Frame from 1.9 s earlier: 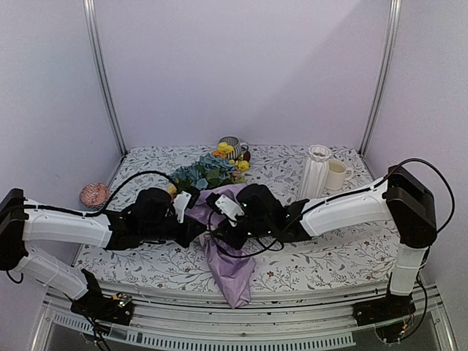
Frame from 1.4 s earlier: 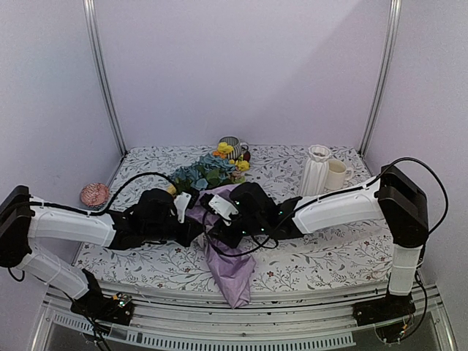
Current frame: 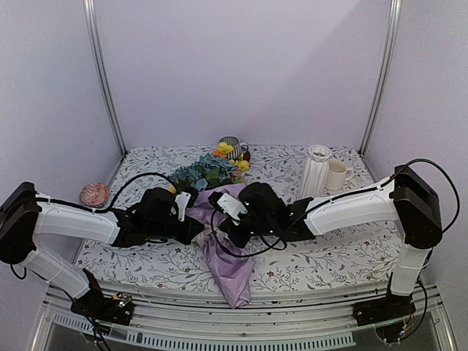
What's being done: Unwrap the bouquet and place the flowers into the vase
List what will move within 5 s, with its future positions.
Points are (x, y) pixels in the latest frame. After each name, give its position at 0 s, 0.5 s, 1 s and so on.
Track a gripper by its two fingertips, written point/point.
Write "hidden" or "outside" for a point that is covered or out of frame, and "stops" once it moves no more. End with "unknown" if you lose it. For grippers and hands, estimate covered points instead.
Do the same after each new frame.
cream ribbon: (218, 234) (228, 233) (228, 233) (228, 233) (228, 233) (231, 232) (245, 234) (241, 235) (241, 235) (241, 235) (250, 231)
robot's right gripper: (220, 227)/(220, 227) (253, 213)/(260, 210) (222, 223)/(230, 214) (206, 234)/(215, 222) (217, 231)/(218, 230) (262, 199)/(263, 199) (267, 211)/(279, 206) (215, 227)/(226, 215) (215, 233)/(221, 226) (219, 231)/(219, 230) (259, 195)/(259, 195)

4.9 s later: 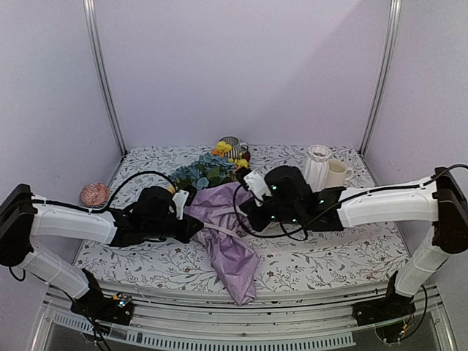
cream ribbon: (243, 231) (281, 230) (280, 233) (278, 236) stops
robot's left gripper: (202, 224)/(202, 225) (201, 223)/(201, 224) (195, 219)/(203, 222) (180, 220)/(197, 224) (172, 228)/(188, 227) (179, 224)/(193, 221) (184, 216)/(197, 212) (189, 210)/(201, 207) (186, 205)/(199, 201) (175, 207)/(188, 204) (168, 203)/(181, 201)
robot's right gripper: (242, 206)/(242, 206) (347, 169)/(347, 169) (354, 173)/(362, 177) (347, 180)/(369, 192) (351, 227)/(367, 238) (350, 235)/(365, 245) (350, 230)/(365, 240) (351, 227)/(364, 234) (356, 229)/(357, 229) (353, 225)/(370, 234) (355, 229)/(371, 238)

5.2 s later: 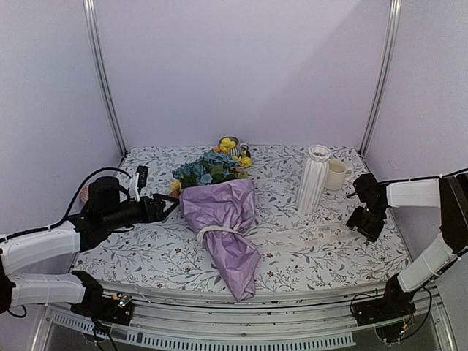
cream ribbon: (276, 236) (276, 236) (276, 236) (276, 236) (276, 236) (272, 234) (264, 229) (255, 225) (249, 224) (229, 222) (194, 227)
robot's left gripper: (165, 204)/(179, 202) (164, 205)/(178, 203) (163, 203)/(177, 202) (163, 204)/(177, 203) (161, 203)/(175, 202) (161, 204)/(175, 204) (183, 210)/(195, 216) (218, 197)/(229, 213) (240, 188)/(248, 198) (202, 170)/(203, 170) (91, 156)/(91, 156)
robot's right gripper: (353, 228)/(368, 238) (352, 222)/(365, 232) (358, 227)/(371, 236) (361, 228)/(375, 236) (362, 229)/(364, 231) (358, 230)/(358, 230) (322, 192)/(322, 192) (253, 160)/(253, 160) (239, 150)/(239, 150) (285, 154)/(301, 156) (272, 179)/(294, 176)

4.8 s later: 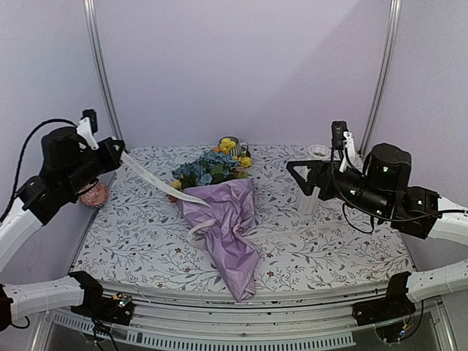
cream ribbon: (205, 218) (181, 238) (189, 241) stops
robot's left gripper: (124, 144)/(124, 144) (72, 180)/(90, 165) (52, 188)/(74, 165) (109, 205)/(130, 191) (124, 204)/(143, 191) (131, 196)/(145, 185) (127, 192)/(142, 183) (133, 194)/(146, 186) (138, 194)/(151, 187) (126, 184)/(141, 176) (131, 186)/(145, 178)
robot's right gripper: (287, 165)/(307, 165) (253, 200)/(277, 195) (238, 215)/(260, 209) (233, 213)/(254, 206) (229, 198)/(241, 193) (210, 194)/(211, 193) (186, 189)/(189, 188) (239, 172)/(243, 171) (257, 206)/(257, 206) (170, 243)/(171, 242) (192, 242)/(192, 242)

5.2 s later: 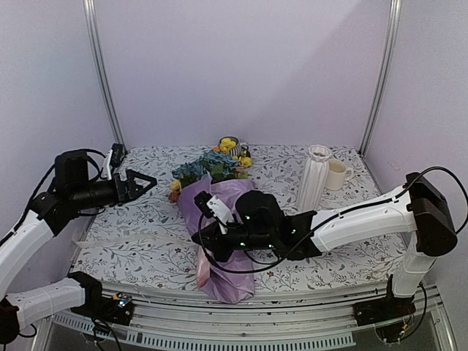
purple and pink wrapping paper: (221, 234) (221, 234) (219, 237) (214, 241) (207, 245) (201, 248) stops
robot's left gripper: (143, 188)/(156, 182) (161, 188)/(174, 185) (167, 194)/(181, 191) (158, 194)/(176, 190) (150, 204)/(150, 204) (127, 231)/(127, 231) (123, 245)/(125, 244) (122, 248)/(123, 247) (120, 247)/(123, 245) (107, 237)/(120, 223) (115, 198)/(130, 189)
robot's right gripper: (193, 238)/(194, 238) (215, 222)/(216, 221) (214, 221)/(215, 221) (174, 245)/(174, 245) (176, 248)/(177, 247) (179, 233)/(198, 224) (183, 246)/(203, 236) (192, 245)/(199, 241) (204, 224)/(205, 224) (256, 214)/(258, 214) (299, 225)/(305, 225)

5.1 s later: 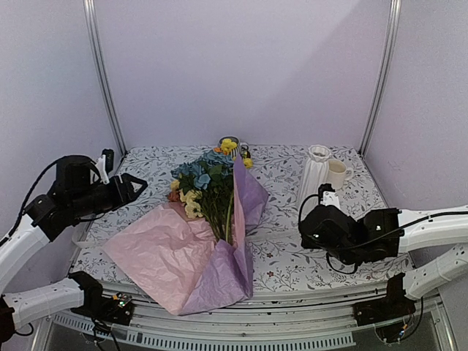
purple and pink wrapping paper: (197, 249) (201, 249) (204, 249) (210, 248) (210, 248) (211, 248) (213, 250) (214, 250) (216, 250) (217, 249) (215, 246)
robot's left gripper: (134, 192)/(148, 185) (197, 219)/(207, 217) (255, 235)/(265, 237) (277, 252)/(286, 256) (276, 252)/(286, 256) (263, 235)/(277, 242) (164, 195)/(181, 193) (143, 212)/(161, 208) (149, 219)/(149, 219) (144, 225)/(144, 225) (144, 213)/(144, 213)
robot's right gripper: (301, 224)/(312, 225) (283, 206)/(302, 205) (287, 197)/(311, 200) (311, 193)/(328, 199) (283, 180)/(297, 185) (287, 173)/(288, 173) (319, 199)/(319, 199) (322, 206)/(323, 206) (333, 208)/(333, 208) (332, 219)/(332, 219) (330, 224)/(332, 226)

